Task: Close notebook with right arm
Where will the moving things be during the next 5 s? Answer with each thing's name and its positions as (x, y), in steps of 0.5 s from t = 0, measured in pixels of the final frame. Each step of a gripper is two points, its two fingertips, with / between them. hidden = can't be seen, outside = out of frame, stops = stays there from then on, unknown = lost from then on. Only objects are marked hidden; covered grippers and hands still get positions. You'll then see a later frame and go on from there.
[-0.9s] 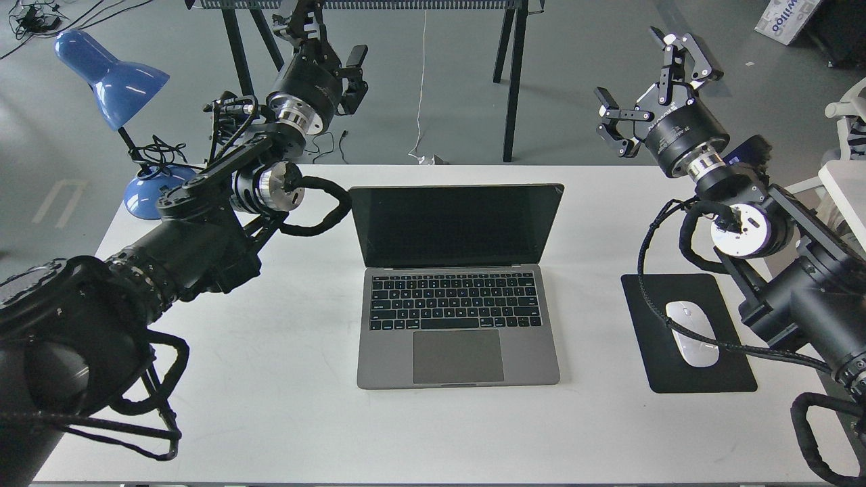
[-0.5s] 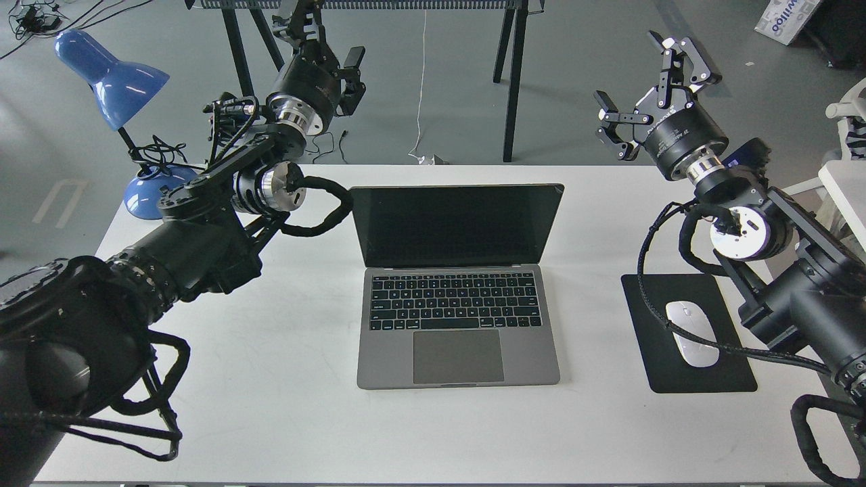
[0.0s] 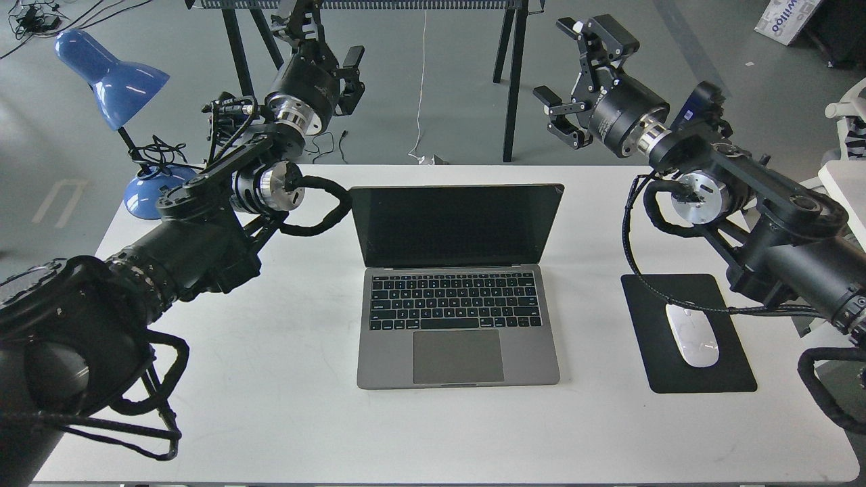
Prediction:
grey laptop: (457, 284) (457, 284) (457, 284) (457, 299) (457, 326) stops
robot's right gripper: (550, 26)/(532, 89) (474, 72)/(490, 120) (456, 94)/(477, 139) (423, 145)/(447, 186) (471, 226)/(490, 267) (475, 273)/(494, 314) (479, 304)/(499, 344) (473, 272)/(492, 313) (588, 14)/(570, 77) outside/(622, 29) unknown

